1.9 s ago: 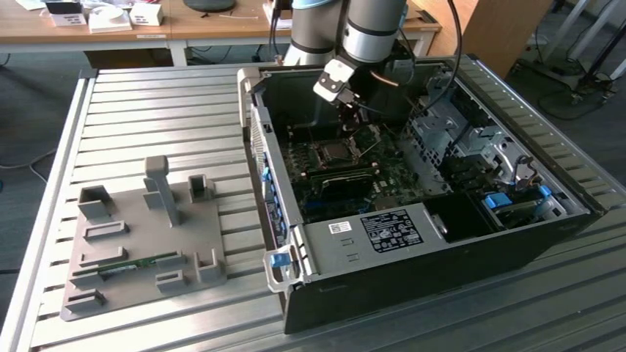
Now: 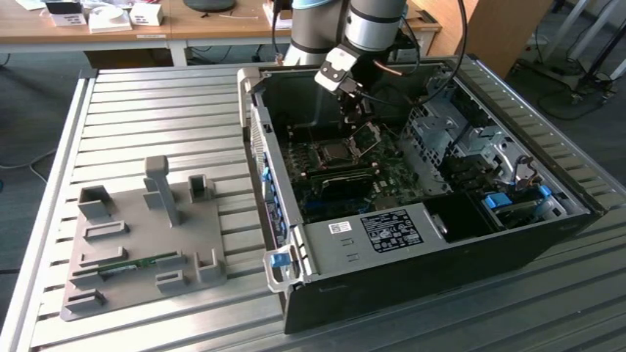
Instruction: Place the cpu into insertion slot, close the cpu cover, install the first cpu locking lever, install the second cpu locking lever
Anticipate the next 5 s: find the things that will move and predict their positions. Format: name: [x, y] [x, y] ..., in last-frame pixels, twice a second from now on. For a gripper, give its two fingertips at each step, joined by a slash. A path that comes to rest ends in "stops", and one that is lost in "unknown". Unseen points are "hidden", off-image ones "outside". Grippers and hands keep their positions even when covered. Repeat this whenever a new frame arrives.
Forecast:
gripper: [348, 128]/[348, 128] [349, 128]/[349, 128] [350, 128]/[350, 128] [351, 128]/[350, 128] [353, 128]/[353, 127] [356, 127]/[356, 127] [360, 127]/[360, 126] [364, 126]/[364, 126] [368, 125]/[368, 125] stops

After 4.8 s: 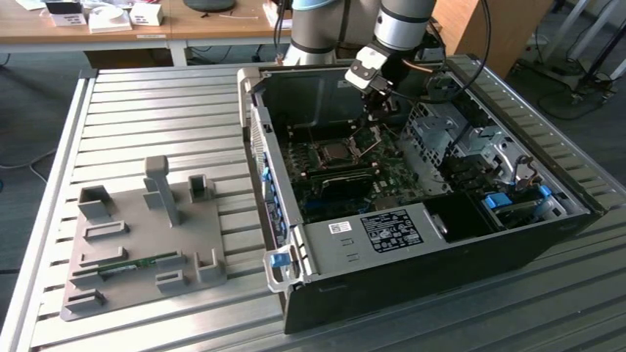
gripper: [370, 125]/[370, 125] [370, 125]/[370, 125] [371, 125]/[371, 125] [373, 125]/[373, 124] [377, 124]/[377, 124] [381, 123]/[380, 123] [384, 123]/[384, 122] stops

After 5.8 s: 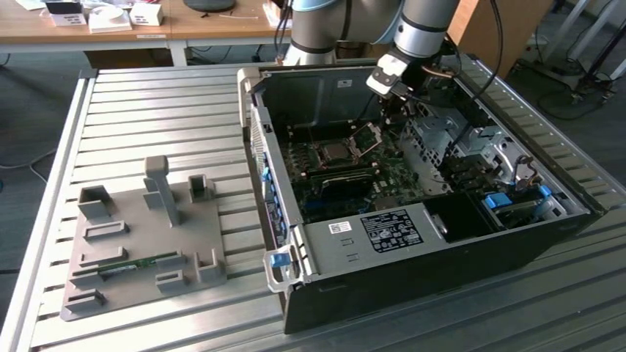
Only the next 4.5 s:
gripper: [386, 127]/[386, 127] [386, 128]/[385, 128] [386, 127]/[386, 127] [387, 127]/[387, 127] [388, 127]/[388, 127] [387, 129]/[387, 129] [387, 130]/[387, 129] [384, 130]/[384, 130] [377, 131]/[377, 131] [370, 132]/[370, 132]

